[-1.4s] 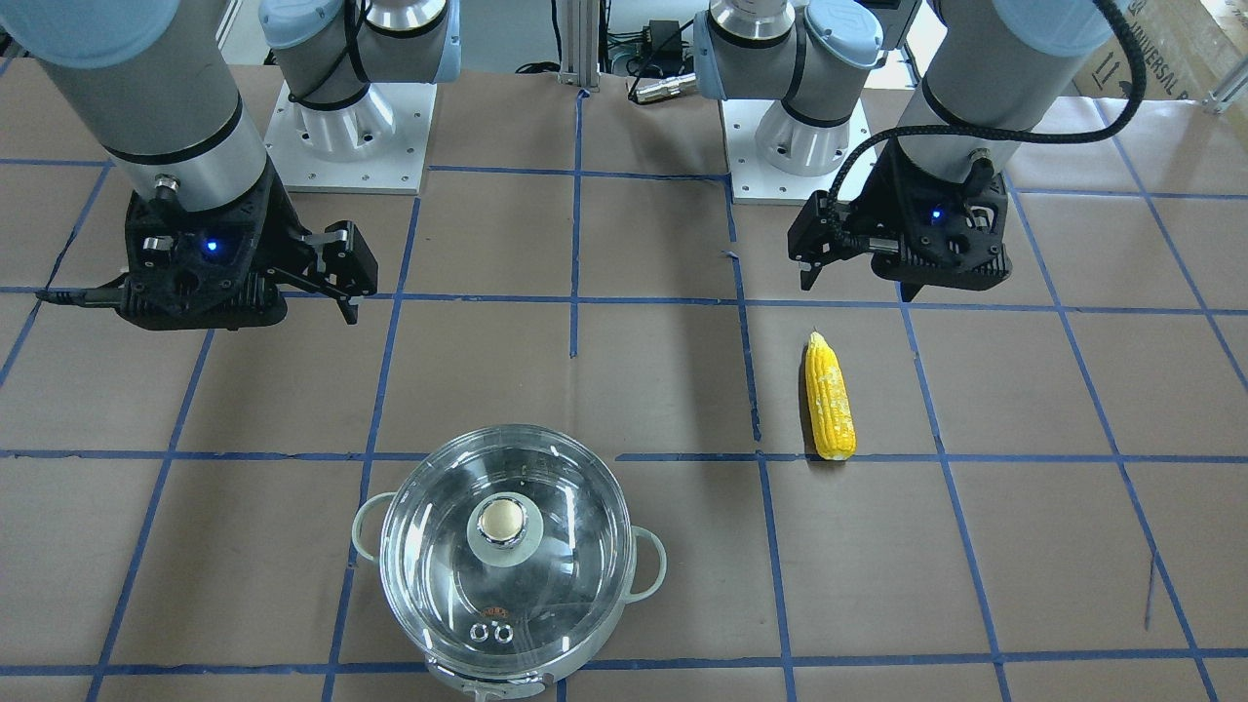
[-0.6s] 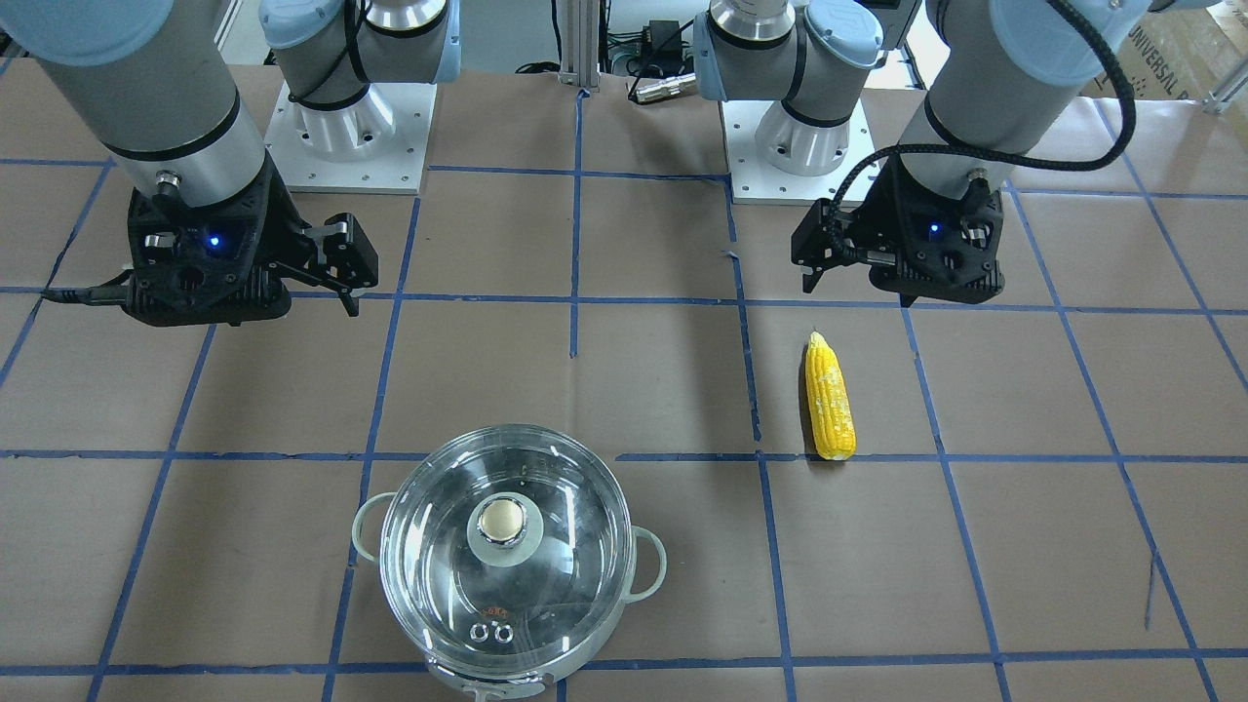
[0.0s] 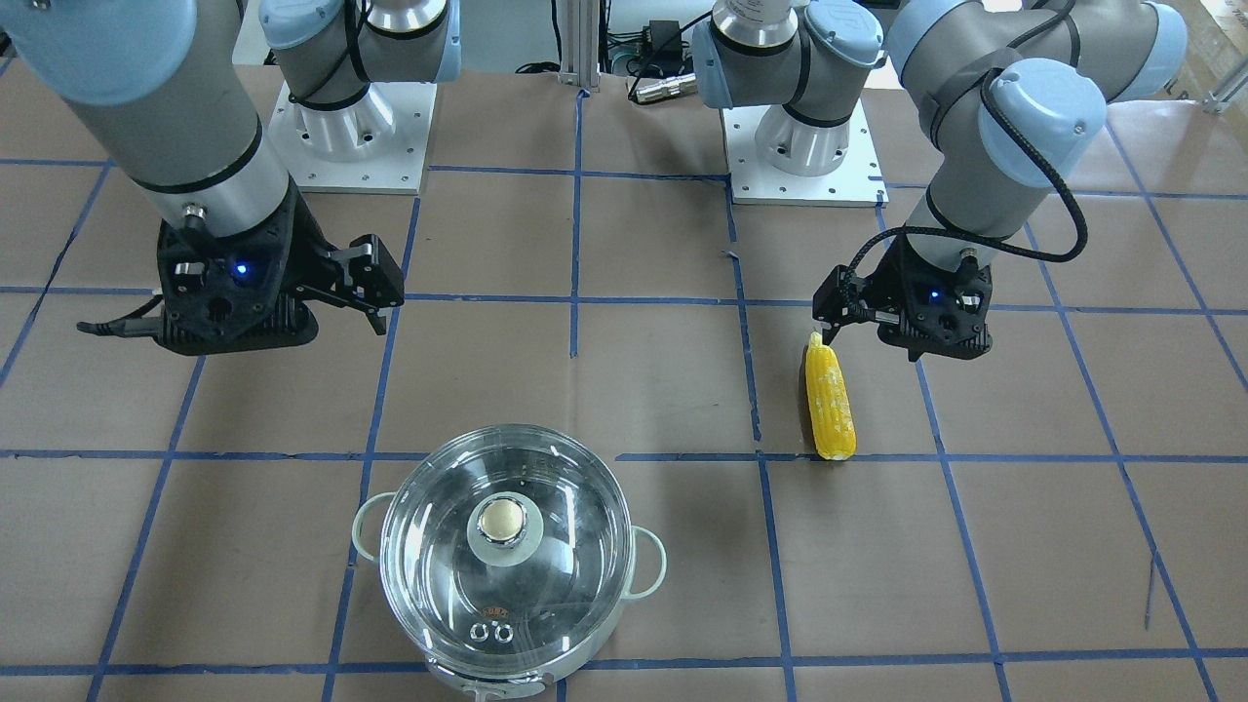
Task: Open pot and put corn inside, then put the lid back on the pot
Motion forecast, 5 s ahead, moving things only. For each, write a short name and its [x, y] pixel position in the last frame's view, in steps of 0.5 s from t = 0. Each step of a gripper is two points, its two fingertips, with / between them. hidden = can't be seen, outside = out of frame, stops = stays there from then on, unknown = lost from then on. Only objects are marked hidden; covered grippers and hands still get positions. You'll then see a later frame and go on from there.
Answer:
yellow corn cob: [829, 398] [829, 398] [829, 398] [829, 398] [829, 398] [827, 397] [815, 394] [802, 391] [763, 408] [655, 478] [547, 548]
glass pot lid: [505, 548] [505, 548] [505, 548] [505, 548] [505, 548] [490, 548] [386, 551] [283, 554] [201, 550] [175, 529] [148, 509]
robot's left gripper: [906, 354]/[828, 340] [896, 360]/[823, 347] [893, 365]/[823, 355] [886, 383]/[818, 376] [871, 393]/[806, 390] [863, 401]/[802, 399] [836, 405]/[814, 405] [826, 399]/[808, 400] [704, 431]/[681, 431] [544, 533]/[521, 535] [528, 542]/[504, 545]
robot's right gripper: [380, 330]/[276, 340] [464, 421]/[361, 428] [544, 498]/[448, 494] [549, 522]/[458, 517] [538, 530]/[469, 526] [529, 532]/[478, 529] [484, 519]/[430, 518] [310, 535]/[253, 541] [157, 525]/[103, 533] [145, 507]/[93, 514] [146, 493]/[96, 500]

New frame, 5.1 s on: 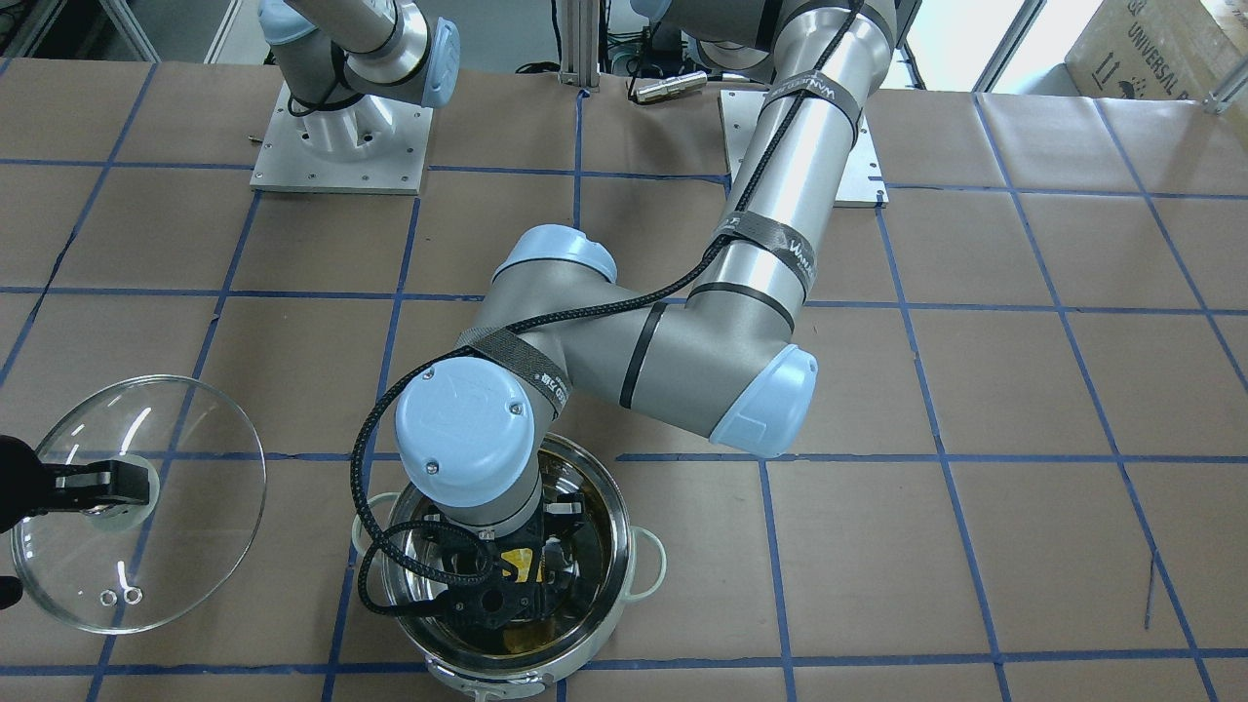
glass pot lid: [140, 503] [170, 497] [221, 494] [324, 497] [428, 500] [490, 508] [497, 524] [501, 536] [505, 548] stops
robot's left gripper: [538, 538]/[497, 542] [576, 533]/[485, 535] [690, 518]/[593, 507] [807, 421]/[711, 404] [840, 333]/[748, 318] [844, 322]/[753, 308] [842, 328]/[754, 316] [845, 331]/[757, 318] [866, 331]/[779, 323] [870, 324]/[784, 324] [869, 317]/[783, 318]
robot's right gripper: [147, 492]/[96, 499] [145, 493]/[92, 498] [239, 473]/[184, 475] [397, 459]/[342, 457] [505, 478]/[453, 476] [515, 488]/[464, 486] [522, 506]/[472, 505] [527, 524]/[477, 523] [528, 527]/[478, 527] [525, 528]/[474, 527] [535, 529]/[446, 528]

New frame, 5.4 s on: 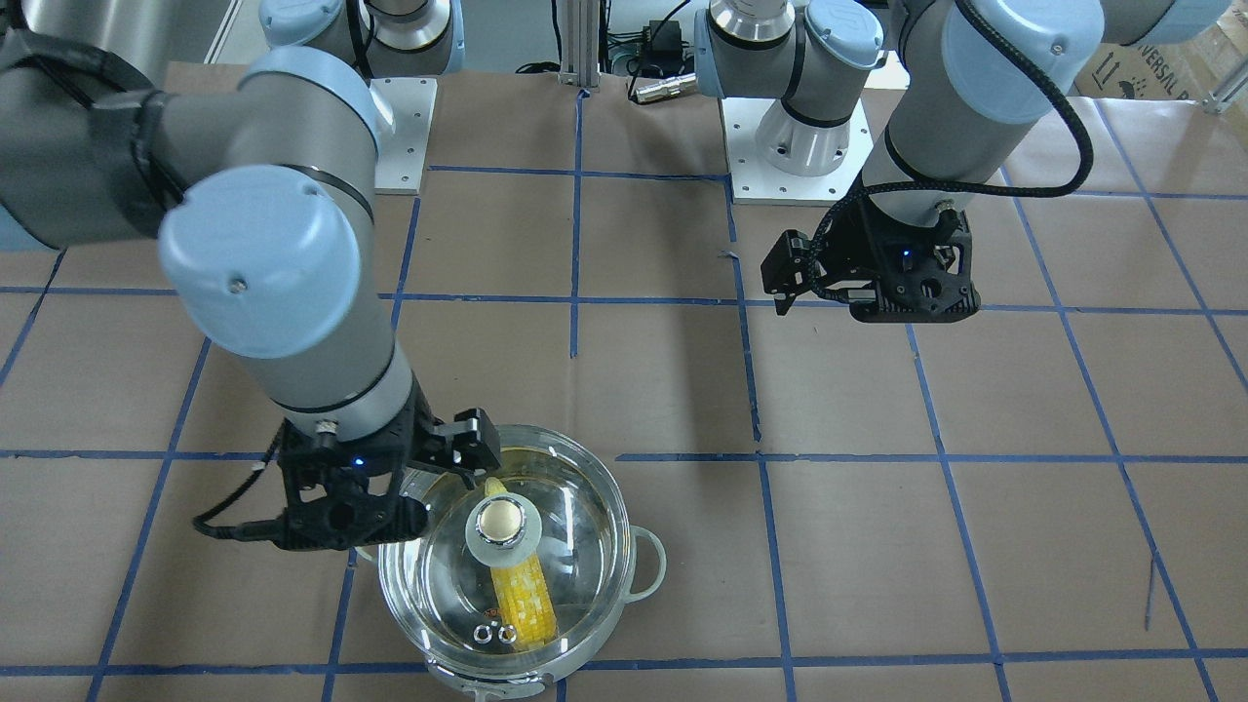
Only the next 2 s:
robot's right gripper: [473, 480]/[371, 490] [379, 365]/[273, 382] [337, 308]/[232, 322] [333, 301]/[227, 313] [349, 278]/[241, 275]

